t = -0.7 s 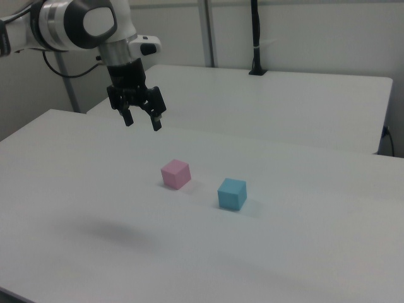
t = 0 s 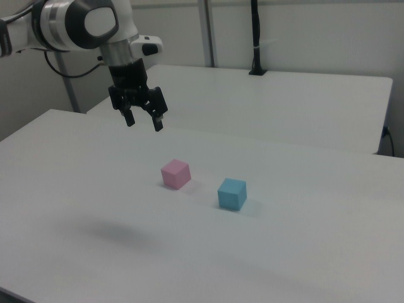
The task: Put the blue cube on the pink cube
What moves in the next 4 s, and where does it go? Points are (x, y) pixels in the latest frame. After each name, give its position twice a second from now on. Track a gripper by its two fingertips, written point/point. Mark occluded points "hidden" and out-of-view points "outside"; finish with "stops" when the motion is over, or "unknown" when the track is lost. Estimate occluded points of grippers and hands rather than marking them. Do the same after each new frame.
blue cube: (232, 194) (232, 194) (232, 194) (232, 194) (218, 182) (196, 164) (179, 158) (172, 158) (172, 158)
gripper: (160, 129)/(134, 126) (171, 135)/(143, 132) (222, 166)/(194, 162) (244, 193)/(218, 189) (243, 191)/(226, 189) (212, 165)/(197, 162) (181, 156)/(167, 153) (182, 155)/(161, 150) (161, 132)/(139, 128)

